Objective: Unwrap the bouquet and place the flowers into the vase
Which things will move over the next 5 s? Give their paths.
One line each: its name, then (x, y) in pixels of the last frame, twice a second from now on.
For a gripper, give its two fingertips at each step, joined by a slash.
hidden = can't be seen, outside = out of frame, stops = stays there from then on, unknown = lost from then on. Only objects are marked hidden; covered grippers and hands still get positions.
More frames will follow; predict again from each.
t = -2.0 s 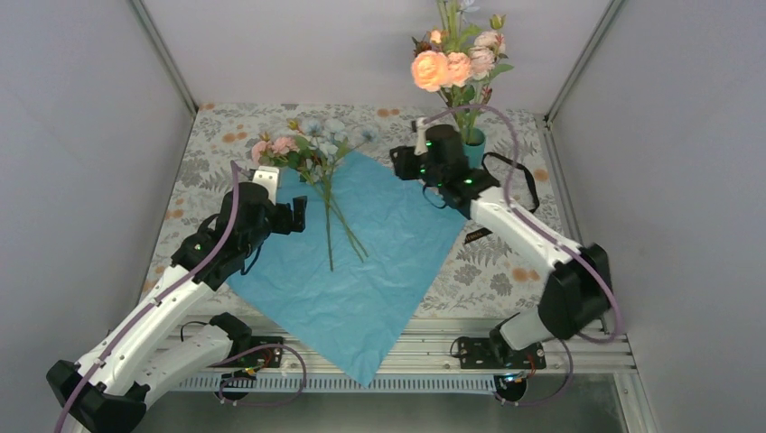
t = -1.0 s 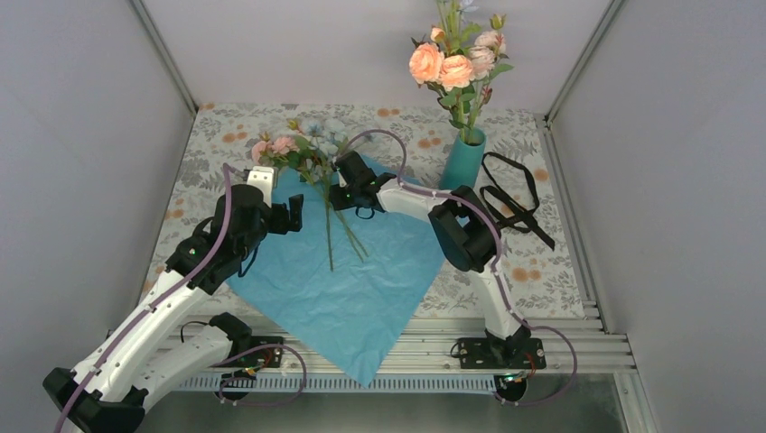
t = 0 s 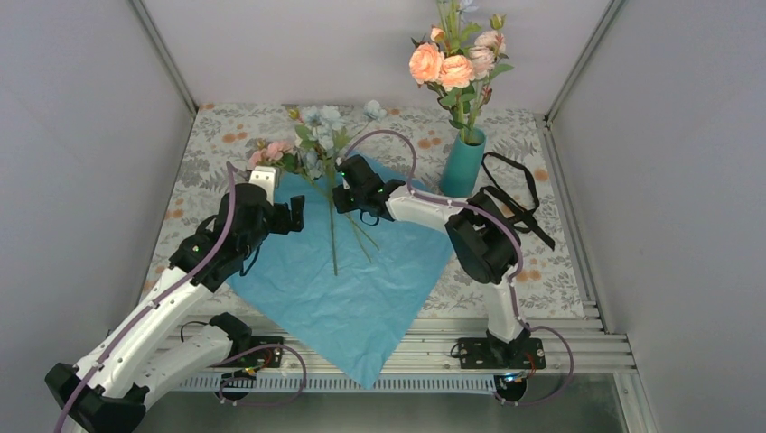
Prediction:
pink rose stem: (304, 182) (308, 187) (308, 187) (304, 181) (308, 156) (336, 115) (364, 74) (407, 61) (451, 49) (494, 37) (487, 48)
cream rose stem: (323, 176) (330, 187) stops
pale blue flower stem: (333, 169) (336, 185) (336, 185) (336, 185) (335, 184) (336, 188) stops
robot's right gripper: (338, 195)/(339, 195) (329, 196)/(339, 193) (316, 198)/(324, 193) (318, 200)/(320, 199) (309, 183)/(311, 183) (314, 180)/(315, 179) (370, 113)/(372, 112) (459, 71)/(462, 70) (497, 42)/(500, 42) (493, 35)/(496, 34) (478, 72)/(487, 70)

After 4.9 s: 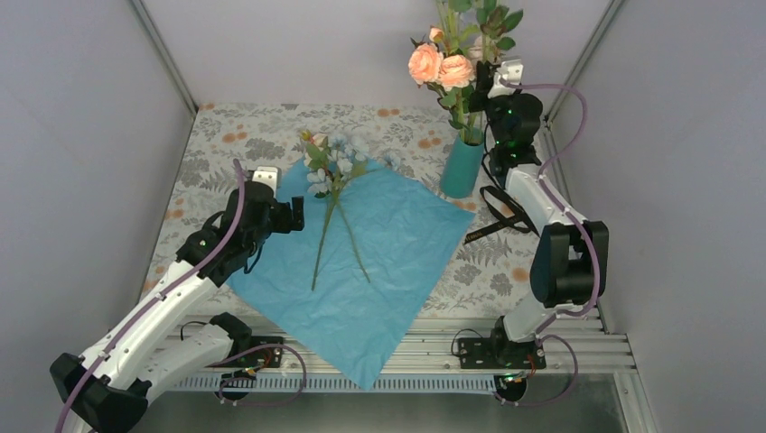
pink rose stem: (490, 42) (482, 64) (481, 74) stops
cream rose stem: (330, 191) (330, 191) (330, 191) (330, 191) (330, 191) (332, 187) (335, 177) (336, 178) (337, 181) (354, 167) (371, 153)
robot's left gripper: (261, 195)/(302, 199) (268, 199)/(308, 202) (299, 212)/(326, 214) (299, 210)/(330, 209) (274, 194)/(312, 192) (280, 213)/(314, 211) (300, 225)/(326, 223) (312, 225)/(335, 223) (323, 218)/(343, 214) (337, 224)/(338, 224) (323, 230)/(324, 230)
robot's right gripper: (481, 62)/(486, 61) (484, 85)/(502, 85) (453, 138)/(473, 141) (381, 182)/(396, 181) (335, 202)/(348, 200) (338, 210)/(346, 208) (342, 199)/(343, 199) (342, 200)/(344, 199) (343, 203)/(345, 202) (346, 196)/(348, 195) (377, 179)/(379, 178)

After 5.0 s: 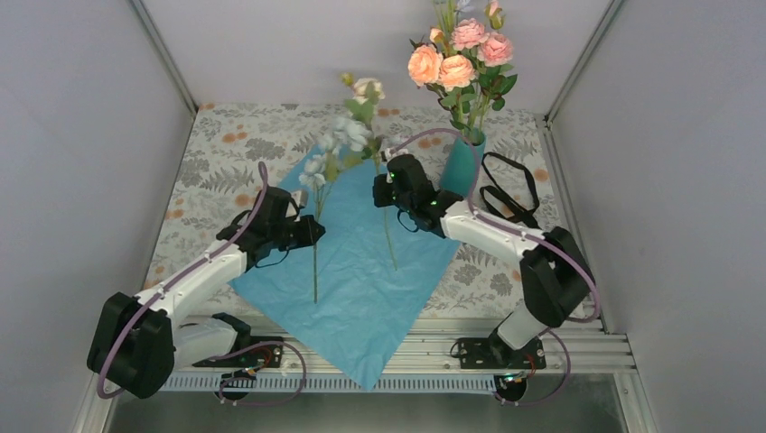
cream rose stem: (371, 153) (380, 116) (406, 81) (472, 57) (504, 44) (496, 48) (494, 61) (494, 80) stops
pale blue flower stem: (332, 189) (322, 196) (325, 200) (327, 201) (327, 201) (327, 201) (327, 201) (327, 201) (326, 200) (327, 194) (349, 173)
robot's left gripper: (322, 230)/(323, 230) (315, 233)/(315, 233) (318, 237)/(325, 234) (295, 220)/(327, 211) (279, 188)/(316, 186) (281, 187)/(318, 187) (287, 203)/(322, 200) (301, 213)/(329, 208) (306, 220)/(328, 215) (323, 207)/(324, 207) (344, 191)/(345, 191)
robot's right gripper: (377, 178)/(379, 178) (389, 159)/(391, 159) (408, 125)/(410, 124) (475, 78)/(478, 77) (502, 52)/(506, 52) (484, 62)/(487, 62) (477, 94)/(484, 94) (471, 108)/(499, 110) (459, 143)/(492, 148) (434, 172)/(460, 174) (376, 197)/(389, 193)

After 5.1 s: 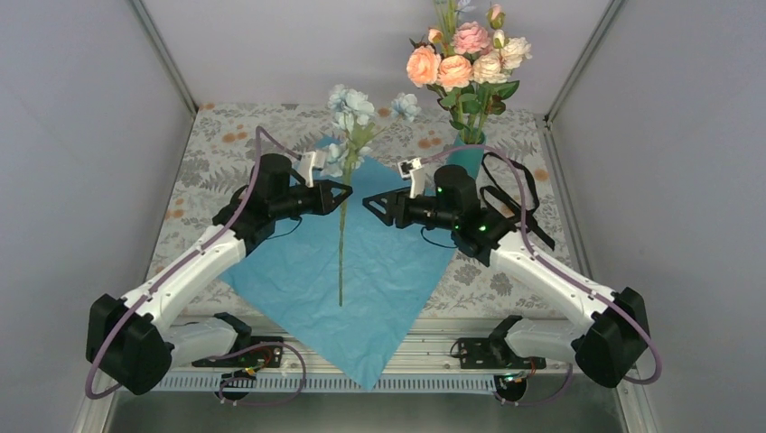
pale blue flower stem: (356, 167) (358, 159) (363, 148) (444, 95) (530, 70) (518, 67) (497, 71) (480, 89) (469, 110) stops
robot's left gripper: (350, 190)/(350, 190) (354, 185)/(355, 186) (345, 182)/(361, 185) (321, 169)/(349, 181) (308, 184)/(341, 197) (304, 184)/(338, 197) (302, 183)/(337, 196) (302, 182)/(337, 196) (300, 182)/(335, 195) (285, 165)/(323, 172) (271, 163)/(311, 167)
robot's right gripper: (363, 202)/(374, 198) (344, 209)/(352, 205) (346, 201)/(347, 200) (412, 149)/(413, 149) (495, 89)/(497, 89) (492, 77)/(494, 77) (484, 94)/(485, 93) (473, 117)/(478, 116) (457, 146)/(484, 148) (454, 167)/(491, 172) (465, 174)/(501, 178)

